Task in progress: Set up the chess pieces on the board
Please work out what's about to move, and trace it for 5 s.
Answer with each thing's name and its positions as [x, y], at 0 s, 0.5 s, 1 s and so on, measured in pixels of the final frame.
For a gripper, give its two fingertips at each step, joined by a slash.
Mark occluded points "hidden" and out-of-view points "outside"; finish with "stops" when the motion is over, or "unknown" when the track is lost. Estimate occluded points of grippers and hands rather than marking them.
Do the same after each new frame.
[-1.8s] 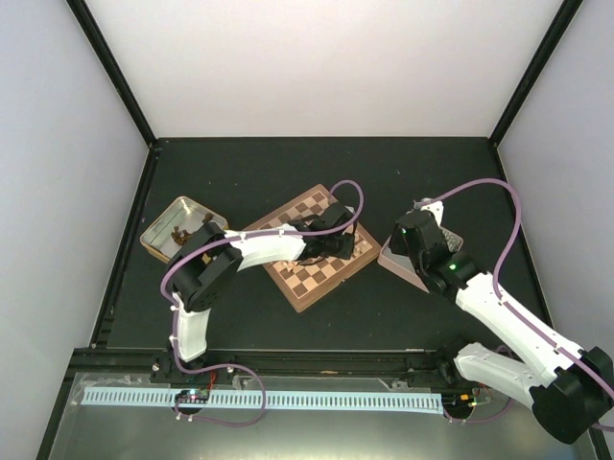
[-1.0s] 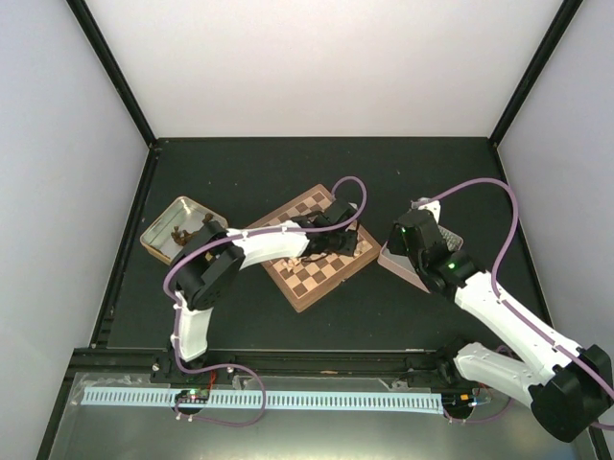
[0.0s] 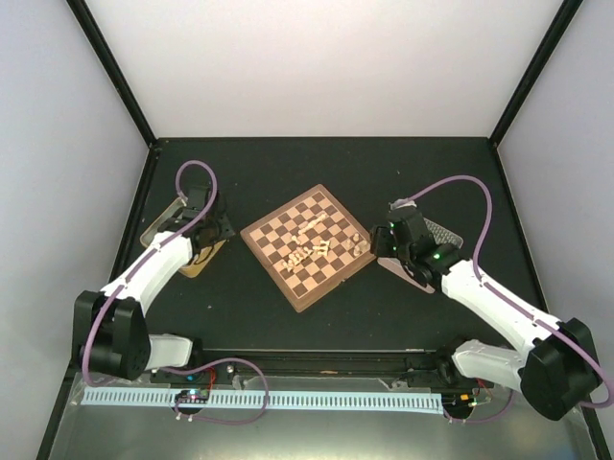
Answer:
left gripper: [230, 229]/[225, 237] [259, 232]/[257, 241] [279, 244]/[276, 252] [274, 249]/[271, 255] [275, 247]/[272, 254] [277, 248]/[274, 254] stops
right gripper: [372, 246]/[374, 234] [348, 249]/[349, 237] [290, 261]/[291, 251] [286, 266]/[283, 258] [286, 266]/[283, 260] [299, 262]/[296, 256] [327, 255]/[324, 248] [337, 254]/[335, 247] stops

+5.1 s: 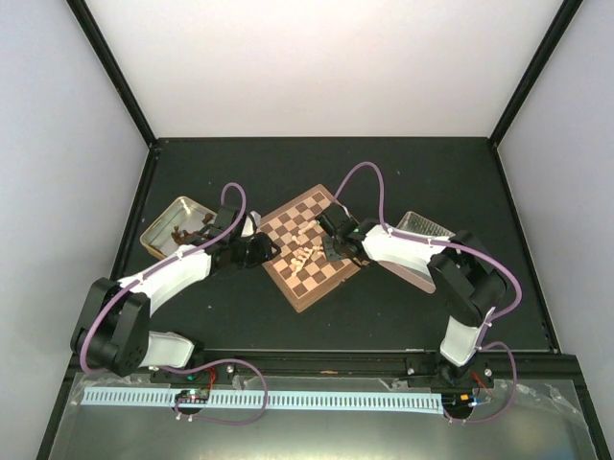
left gripper: [281, 248]/[278, 255] [281, 248]/[278, 255] [281, 248]/[278, 255] [281, 248]/[278, 255] [282, 246]/[279, 253] [282, 244]/[279, 251] [282, 244]/[279, 251] [282, 242]/[280, 249] [289, 231]/[287, 237] [297, 220]/[296, 226] [296, 216]/[294, 222]
right gripper: [338, 255]/[335, 246] [323, 254]/[319, 243] [322, 255]/[318, 244] [321, 256]/[317, 245] [316, 252]/[313, 242] [314, 250]/[311, 239] [319, 251]/[316, 241] [321, 251]/[319, 242] [311, 244]/[311, 237] [296, 235]/[297, 229] [295, 232]/[296, 226]

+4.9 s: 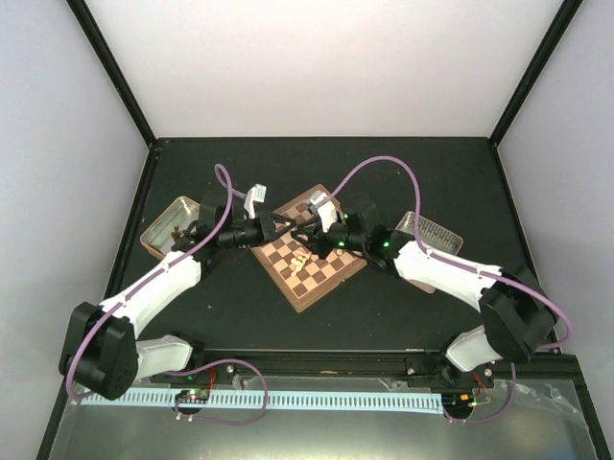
light wooden bishop: [291, 229] [297, 212] [296, 195] [295, 193] [295, 193] [293, 197] [288, 202] [277, 214] [264, 226] stops
light wooden pawn: hidden [303, 216] [303, 200] [303, 197] [303, 197] [306, 199] [310, 202] hidden hidden hidden hidden
left gripper: [296, 220]/[295, 226] [296, 200]/[293, 207] [293, 185]/[291, 194] [291, 182]/[290, 193] [292, 183]/[290, 192] [288, 187]/[287, 195] [283, 195]/[283, 202] [273, 206]/[272, 214] [264, 218]/[261, 225] stops
right gripper: [292, 236]/[293, 230] [306, 217]/[308, 212] [301, 207]/[303, 202] [306, 202]/[308, 198] [307, 201]/[309, 196] [309, 203]/[311, 198] [313, 207]/[315, 201] [323, 228]/[323, 221] [333, 253]/[330, 246] [328, 256]/[324, 249] [327, 254]/[323, 248]

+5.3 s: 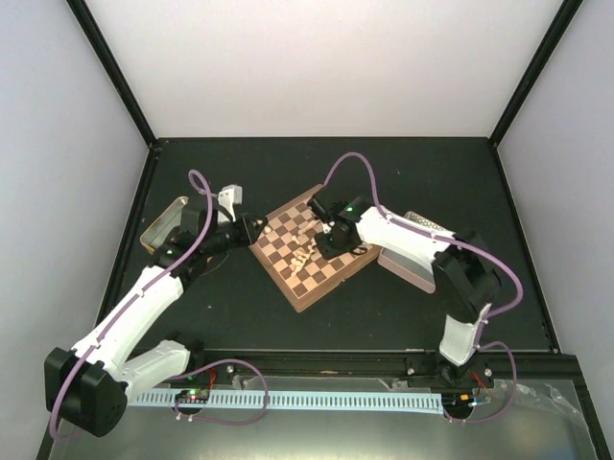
light wooden bishop: [267, 229] [289, 228] [291, 224] [299, 230] [301, 234] [302, 237] hidden hidden hidden hidden hidden
left gripper: [268, 219]/[265, 227] [289, 216]/[287, 223] [294, 214]/[292, 221] [301, 222]/[300, 227] [301, 227]/[300, 231] [302, 229]/[301, 234] [313, 240]/[311, 246] [325, 252]/[321, 259] [336, 263]/[331, 271] [336, 260]/[330, 271] [313, 244]/[310, 254]
right gripper: [324, 252]/[320, 244] [294, 244]/[298, 237] [289, 232]/[292, 227] [298, 230]/[300, 223] [302, 241]/[305, 232] [302, 243]/[305, 234] [326, 244]/[329, 234] [353, 245]/[356, 234] [377, 245]/[381, 234] [375, 246]/[379, 234] [352, 252]/[354, 241]

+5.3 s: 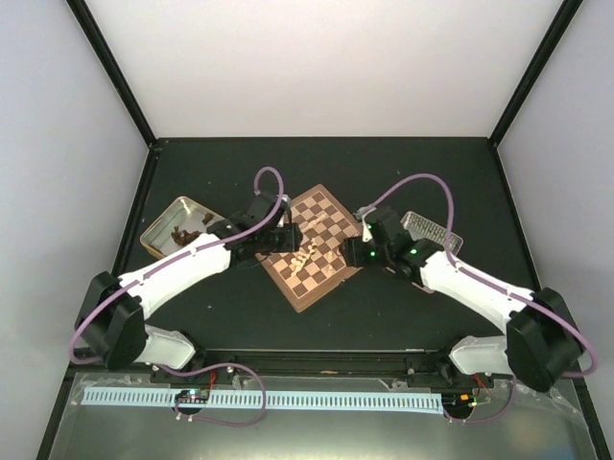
left gripper: [301, 235]/[299, 245] [290, 235]/[288, 246] [287, 236]/[285, 246] [288, 235]/[286, 245] [289, 235]/[287, 245] [290, 235]/[288, 245] [290, 235]/[288, 245] [288, 234]/[286, 244] [283, 231]/[281, 242] stops
right gripper: [340, 255]/[341, 244] [329, 266]/[327, 256] [327, 273]/[323, 262] [334, 269]/[330, 261] [337, 264]/[334, 256] [338, 265]/[334, 255] [339, 265]/[334, 254] [334, 262]/[330, 251] [320, 254]/[315, 243] [312, 250]/[309, 240] [312, 251]/[308, 242]

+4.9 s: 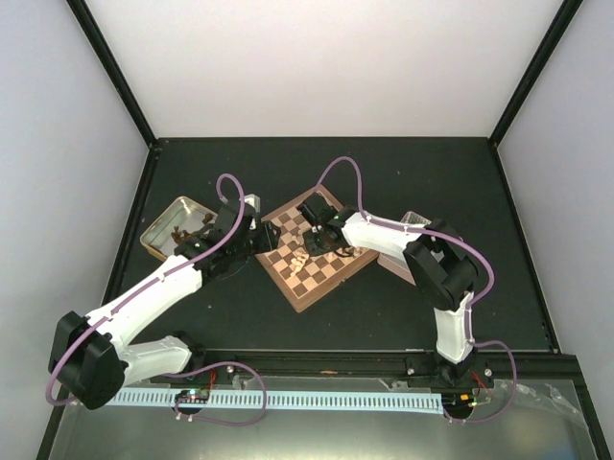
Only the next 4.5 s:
light wooden pawn: hidden hidden [295, 238] [296, 241] [298, 252] hidden hidden hidden hidden [293, 280]
left gripper: [280, 230]/[278, 241] [283, 229]/[281, 239] [297, 228]/[295, 233] [299, 234]/[297, 239] [299, 245]/[297, 251] [299, 266]/[295, 273] [298, 276]/[292, 283] [296, 276]/[291, 283] [294, 270]/[288, 281] [278, 248]/[276, 263]
right gripper: [312, 251]/[308, 241] [310, 248]/[308, 241] [295, 241]/[297, 236] [293, 247]/[297, 238] [316, 249]/[320, 238] [339, 251]/[339, 242] [343, 253]/[343, 243] [343, 253]/[343, 243] [337, 257]/[337, 248] [321, 266]/[320, 256]

